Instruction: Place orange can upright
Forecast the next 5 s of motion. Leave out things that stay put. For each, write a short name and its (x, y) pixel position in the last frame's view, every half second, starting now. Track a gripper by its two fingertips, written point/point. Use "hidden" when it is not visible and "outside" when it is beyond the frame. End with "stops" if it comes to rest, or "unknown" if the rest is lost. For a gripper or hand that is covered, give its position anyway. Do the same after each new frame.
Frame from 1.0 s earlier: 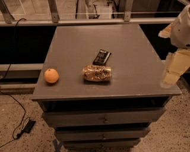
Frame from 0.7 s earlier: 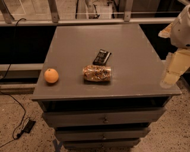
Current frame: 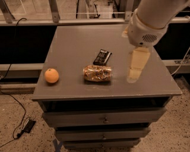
orange can: (97, 74) (97, 74) (97, 74) (97, 74) (97, 74) (97, 74) (98, 76) (96, 68) (95, 53) (103, 41) (108, 43)
robot gripper: (131, 81)/(123, 35) (108, 80)/(101, 37) (91, 80)/(88, 38) (92, 84)/(90, 46) (92, 88)/(92, 53) (93, 90)/(93, 61) (93, 88)/(94, 71) (91, 80)/(92, 63) (90, 66)/(90, 50) (97, 53)/(97, 37) (102, 52)/(102, 37)

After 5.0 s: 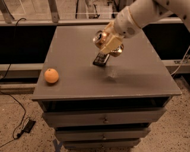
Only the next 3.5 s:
orange can: (108, 43) (111, 48) (113, 52) (116, 55) (118, 57) (119, 60) (120, 63) (121, 65)
robot gripper: (102, 52)/(102, 37) (104, 55)/(105, 40) (106, 57)/(108, 43) (109, 59)/(111, 45) (112, 59)/(115, 46) (115, 66)/(117, 46) (119, 73)/(118, 45) (121, 77)/(120, 44)

